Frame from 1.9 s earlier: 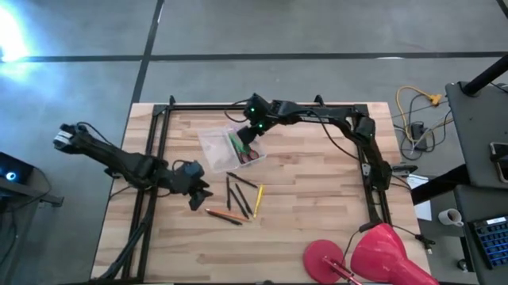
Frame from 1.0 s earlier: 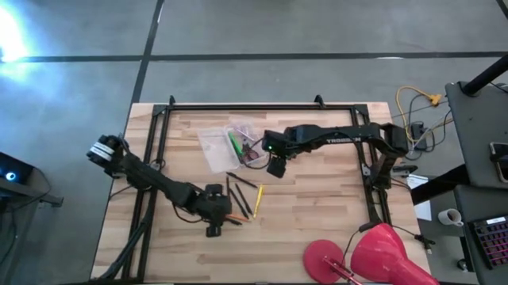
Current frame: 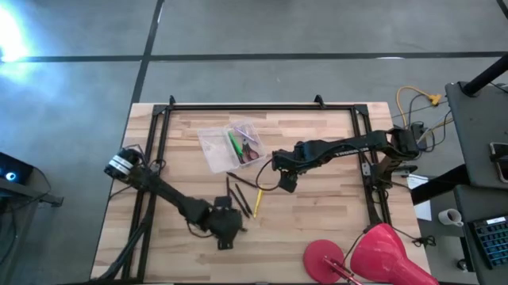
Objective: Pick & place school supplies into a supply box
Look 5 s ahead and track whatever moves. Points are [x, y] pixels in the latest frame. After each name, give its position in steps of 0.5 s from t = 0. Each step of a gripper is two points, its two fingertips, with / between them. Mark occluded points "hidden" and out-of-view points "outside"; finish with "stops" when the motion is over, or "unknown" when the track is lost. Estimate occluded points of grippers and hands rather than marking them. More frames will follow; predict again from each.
orange pen: hidden hidden [225, 218] [225, 218] hidden hidden hidden [245, 136] hidden hidden [247, 146]
robot's left gripper: [237, 223]/[237, 229] [231, 221]/[232, 228] [228, 215]/[229, 221] [226, 216]/[226, 221] [219, 222]/[219, 222] [242, 184]/[242, 184] [243, 127]/[243, 127] [245, 133]/[245, 133] [250, 132]/[250, 132] [249, 132]/[249, 132] [238, 139]/[238, 139]
robot's right gripper: [286, 174]/[290, 165] [286, 172]/[290, 163] [286, 172]/[290, 163] [286, 172]/[291, 163] [301, 176]/[305, 167] [311, 170]/[319, 164] [304, 166]/[312, 160] [298, 171]/[306, 164] stops

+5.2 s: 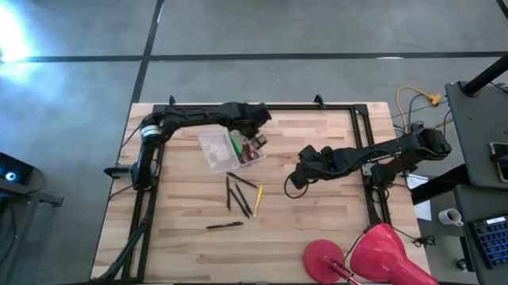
orange pen: [247, 146] [240, 147] [232, 150] [231, 150] hidden hidden [231, 150] stops
robot's left gripper: [252, 131]/[252, 131] [249, 132]/[249, 132] [241, 139]/[241, 139] [235, 131]/[235, 131] [226, 142]/[226, 142] [243, 155]/[243, 155] [235, 187]/[235, 187] [220, 192]/[220, 192] [210, 185]/[210, 185] stops
robot's right gripper: [298, 169]/[306, 163] [298, 171]/[306, 165] [298, 170]/[306, 164] [298, 169]/[306, 164] [298, 170]/[306, 164] [293, 185]/[297, 177] [277, 199]/[273, 189] [267, 201]/[259, 193] [262, 203]/[254, 196] [266, 196]/[263, 192] [274, 199]/[274, 199]

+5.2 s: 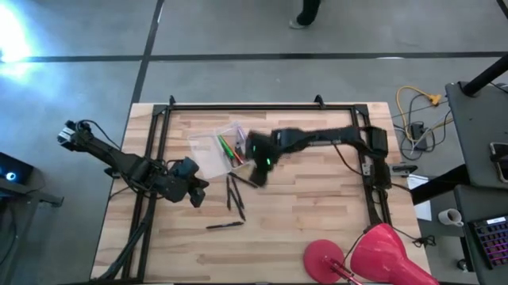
black pen: [225, 226] [225, 226] [225, 226] [225, 226] [225, 226] hidden hidden [239, 140] stops
robot's left gripper: [209, 184]/[209, 184] [209, 185]/[209, 185] [209, 211]/[209, 211] [221, 221]/[221, 230] [220, 224]/[221, 230] [218, 228]/[218, 228] [220, 153]/[219, 154] [227, 140]/[226, 141] [230, 129]/[228, 135] [216, 132]/[217, 141] [204, 144]/[206, 152]
robot's right gripper: [254, 181]/[254, 180] [239, 147]/[242, 146] [253, 152]/[257, 141] [266, 163]/[270, 152] [273, 167]/[277, 156] [294, 157]/[300, 147] [292, 166]/[298, 158] [279, 169]/[285, 160] [262, 183]/[266, 173] [247, 187]/[251, 177] [248, 184]/[249, 180]

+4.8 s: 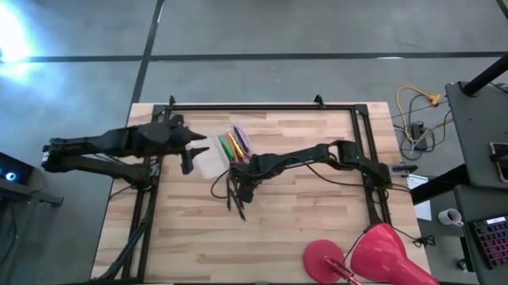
black pen: [242, 180] hidden hidden [234, 151] stops
black pen: [229, 193] [229, 193] [229, 193] [229, 193] [229, 193] hidden hidden hidden hidden [233, 138] [234, 139]
black pen: [237, 204] [237, 204] [237, 204] [237, 204] [237, 204] [237, 204] [237, 204] [240, 205] [243, 207] [247, 209] [248, 209]
robot's left gripper: [207, 137]/[209, 146] [202, 160]/[204, 167] [206, 195]/[209, 202] [221, 199]/[226, 204] [226, 195]/[233, 197] [225, 196]/[232, 199] [223, 197]/[230, 199] [224, 200]/[225, 200] [239, 188]/[239, 188] [235, 141]/[236, 141] [233, 138]/[236, 137]
robot's right gripper: [243, 186]/[247, 177] [254, 184]/[254, 184] [247, 147]/[247, 147] [243, 151]/[247, 148] [265, 131]/[271, 126] [274, 132]/[281, 126] [277, 135]/[284, 129] [279, 136]/[286, 130] [286, 126]/[294, 121] [288, 126]/[297, 124] [283, 139]/[291, 136]

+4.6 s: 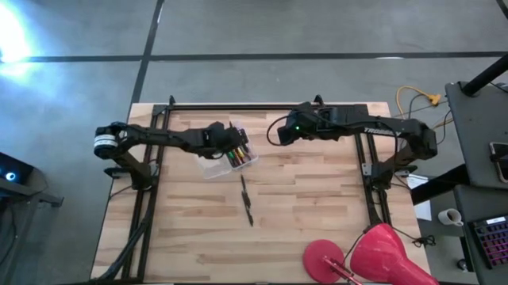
black pen: [245, 191] [245, 191] [245, 191] [245, 191] [246, 191] [250, 189] [247, 166] [241, 140] [244, 143] stops
robot's left gripper: [235, 142]/[236, 141] [233, 139]/[237, 138] [232, 157]/[237, 159] [220, 182]/[223, 185] [207, 177]/[209, 182] [199, 172]/[201, 177] [199, 172]/[201, 177] [210, 175]/[211, 179] [215, 180]/[216, 184] [234, 195]/[232, 203] [248, 200]/[242, 206]
robot's right gripper: [289, 129]/[298, 126] [278, 140]/[286, 137] [270, 158]/[277, 153] [250, 181]/[257, 176] [237, 188]/[245, 184] [247, 186]/[249, 184] [246, 167]/[247, 167] [236, 136]/[238, 135] [239, 142]/[245, 134] [265, 155]/[272, 142] [278, 166]/[287, 153]

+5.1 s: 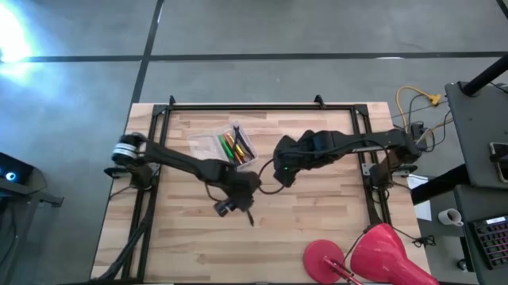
clear plastic supply box: [224, 150] [224, 150] [224, 150] [224, 150] [224, 150] [224, 150] [224, 150] [224, 150] [224, 150] [228, 148] [235, 146]
black pen: [248, 209] [248, 209] [249, 191] [245, 167] [237, 144] [238, 145] [239, 146] [239, 146] [239, 146] [239, 147] hidden
robot's left gripper: [250, 202]/[244, 207] [247, 205]/[242, 209] [244, 198]/[244, 199] [243, 150]/[243, 150] [236, 139]/[235, 141] [231, 130]/[232, 137] [205, 141]/[208, 142] [191, 165]/[191, 165] [194, 171]/[194, 171] [205, 151]/[205, 151] [224, 147]/[224, 147]
robot's right gripper: [283, 165]/[292, 152] [297, 151]/[310, 141] [298, 150]/[309, 141] [300, 141]/[311, 132] [298, 143]/[309, 133] [285, 143]/[296, 136] [259, 132]/[268, 129] [255, 135]/[255, 135] [256, 137]/[256, 137] [255, 144]/[256, 144] [250, 158]/[251, 158]

